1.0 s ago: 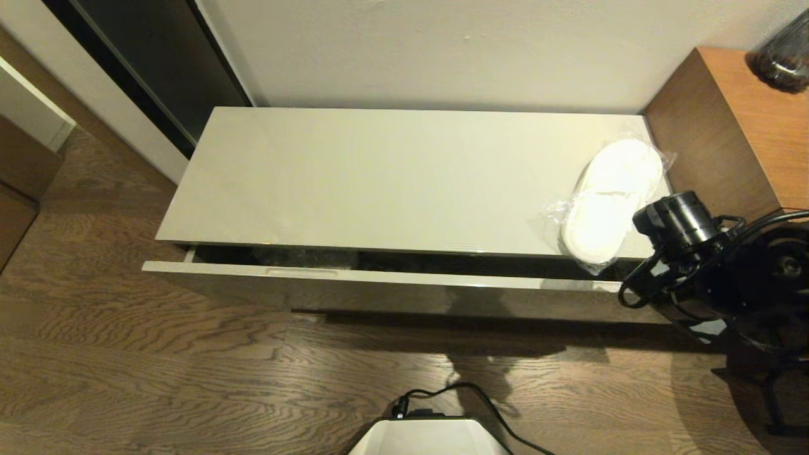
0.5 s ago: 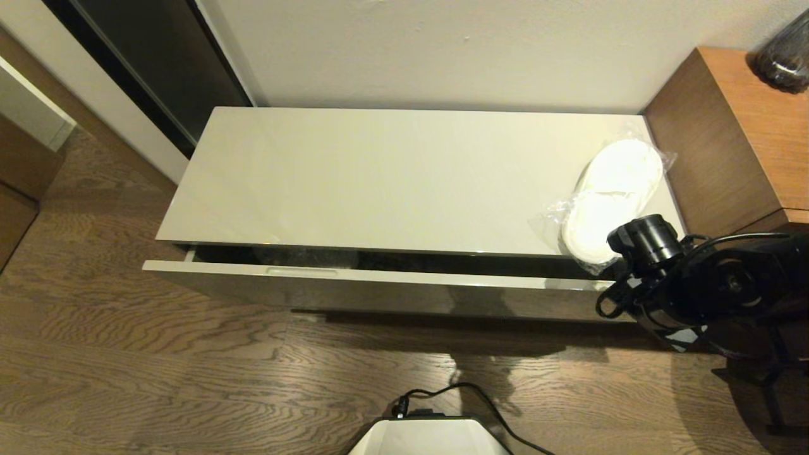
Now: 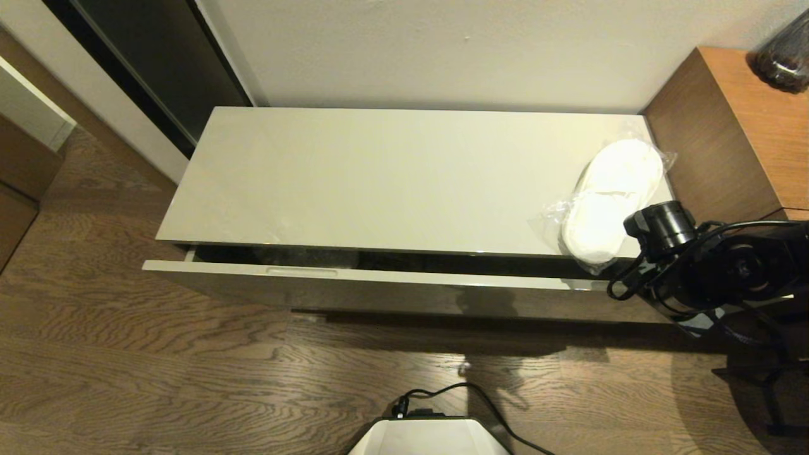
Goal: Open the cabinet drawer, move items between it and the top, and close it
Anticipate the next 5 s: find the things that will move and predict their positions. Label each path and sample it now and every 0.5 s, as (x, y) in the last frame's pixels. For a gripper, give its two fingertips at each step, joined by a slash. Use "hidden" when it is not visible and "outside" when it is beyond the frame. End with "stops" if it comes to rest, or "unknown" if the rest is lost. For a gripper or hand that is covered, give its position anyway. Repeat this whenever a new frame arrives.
robot's right gripper: (647, 286)/(649, 287) (666, 260)/(667, 261) (665, 258)/(666, 259) (659, 256)/(661, 257) (740, 223)/(742, 224) outside outside outside outside outside outside

